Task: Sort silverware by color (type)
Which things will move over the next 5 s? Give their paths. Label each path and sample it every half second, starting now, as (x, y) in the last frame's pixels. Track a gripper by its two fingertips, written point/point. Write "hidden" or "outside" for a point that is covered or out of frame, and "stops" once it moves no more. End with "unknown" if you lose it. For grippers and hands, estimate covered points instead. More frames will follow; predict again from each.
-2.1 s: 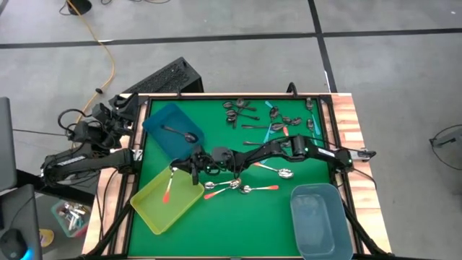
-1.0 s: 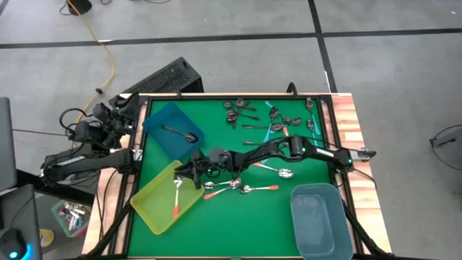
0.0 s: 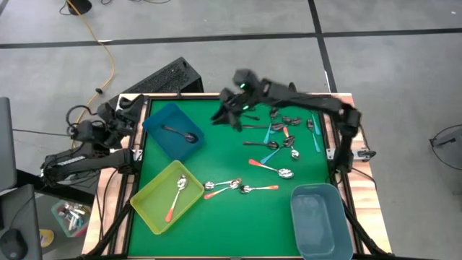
robot's left gripper: (144, 96)/(145, 98) (153, 96)/(153, 98) (168, 105)/(169, 106) (170, 104)/(170, 105) (169, 104)/(170, 105) (169, 104)/(170, 105) (169, 103)/(170, 104) (169, 103)/(170, 104) (169, 104)/(170, 105) stops
robot's right gripper: (213, 124)/(212, 119) (270, 113)/(270, 108) (301, 125)/(303, 120) (296, 131)/(305, 128) (291, 138)/(299, 135) (289, 133)/(297, 129) (286, 139)/(293, 137) (289, 139)/(291, 139) (289, 137)/(289, 137) (284, 124)/(285, 124) (288, 118)/(288, 118)

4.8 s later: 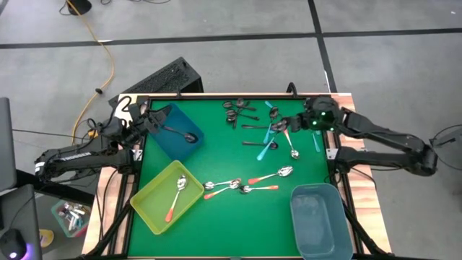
large teal-handled spoon: (271, 142) (291, 168) (310, 193) (319, 210) (320, 220) (318, 222) (310, 224) (305, 227) stops
robot's left gripper: (172, 106)/(172, 107) (172, 107)/(172, 108) (173, 109)/(174, 109) (171, 107)/(172, 108) (171, 108)/(172, 108) (171, 108)/(172, 109) (172, 111)/(174, 111) (175, 113)/(176, 113) (175, 112)/(176, 112) (176, 114)/(176, 114) (179, 112)/(178, 113)
robot's right gripper: (284, 119)/(284, 119) (302, 127)/(302, 127) (312, 160)/(312, 160) (314, 186)/(314, 186) (314, 197)/(314, 197) (312, 195)/(313, 195) (310, 200)/(313, 195) (307, 189)/(311, 184) (287, 158)/(290, 153) (276, 129)/(280, 127) (268, 112)/(273, 108)

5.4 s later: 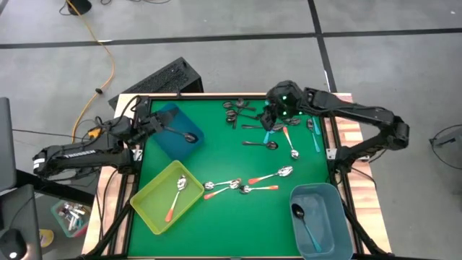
small silver spoon with red handle: (291, 144) (291, 144) (291, 144) (291, 144) (291, 144) (292, 144) (291, 145) (271, 141) (252, 136) (228, 139) (198, 153)
robot's left gripper: (179, 109)/(179, 109) (178, 108)/(179, 109) (181, 112)/(181, 113) (181, 113)/(182, 114) (181, 113)/(182, 114) (180, 112)/(181, 112) (180, 112)/(181, 113) (180, 113)/(181, 113) (180, 112)/(181, 113) (180, 113)/(181, 113) (184, 119)/(184, 119)
robot's right gripper: (256, 118)/(262, 111) (273, 155)/(278, 147) (287, 149)/(297, 145) (288, 146)/(297, 143) (288, 147)/(297, 144) (291, 148)/(296, 147) (291, 149)/(291, 149) (281, 145)/(281, 145) (262, 143)/(262, 143) (231, 137)/(231, 137) (198, 148)/(198, 148)

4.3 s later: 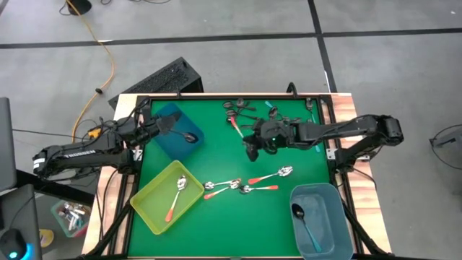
small silver spoon with red handle: (240, 134) (210, 148) (180, 162) (173, 181) (174, 190) (176, 192) (177, 192) (178, 193) (180, 194) (182, 194) (178, 202)
robot's left gripper: (181, 114)/(181, 114) (182, 115)/(182, 115) (185, 122)/(185, 122) stops
robot's right gripper: (243, 138)/(243, 138) (213, 142)/(213, 142) (183, 164)/(183, 164) (174, 188)/(174, 188) (178, 191)/(178, 191) (180, 192)/(180, 192) (180, 190)/(180, 190) (182, 191)/(182, 191) (185, 192)/(185, 192) stops

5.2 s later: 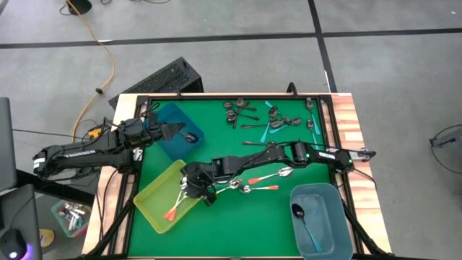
robot's left gripper: (184, 124)/(184, 124) (183, 120)/(183, 120) (178, 117)/(178, 117) (180, 112)/(179, 114) (187, 114)/(185, 117) (190, 113)/(189, 116) (190, 107)/(190, 109) (189, 106)/(189, 108) (207, 102)/(212, 106) (231, 96)/(234, 103) (232, 97)/(235, 104)
robot's right gripper: (187, 196)/(185, 193) (188, 171)/(185, 166) (222, 113)/(223, 107) (243, 110)/(246, 102) (239, 118)/(242, 110) (241, 120)/(243, 113) (244, 115)/(246, 108) (243, 118)/(244, 111) (250, 100)/(253, 92) (265, 87)/(270, 78) (271, 97)/(275, 88)

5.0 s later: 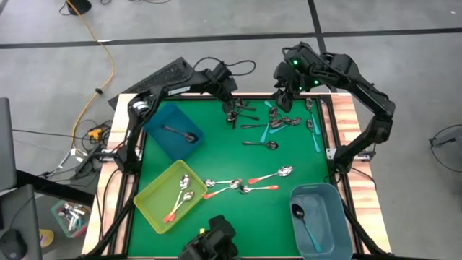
black spoon: (243, 116) (243, 116) (243, 116) (243, 116) (243, 116) (243, 116) (243, 116) (244, 123) (245, 129) stops
robot's left gripper: (232, 97)/(235, 104) (234, 100)/(236, 108) (237, 105)/(238, 112) (235, 102)/(236, 107) (233, 97)/(233, 97) (201, 54)/(201, 54) (187, 54)/(187, 54) (187, 58)/(187, 58) (188, 62)/(188, 62) (187, 59)/(187, 59) (186, 58)/(186, 58)
robot's right gripper: (271, 97)/(275, 88) (272, 98)/(276, 89) (272, 99)/(275, 90) (274, 101)/(278, 92) (266, 94)/(270, 85) (235, 98)/(235, 98) (231, 107)/(231, 107) (243, 119)/(243, 119) (240, 113)/(240, 113) (241, 98)/(241, 98) (247, 104)/(247, 104)

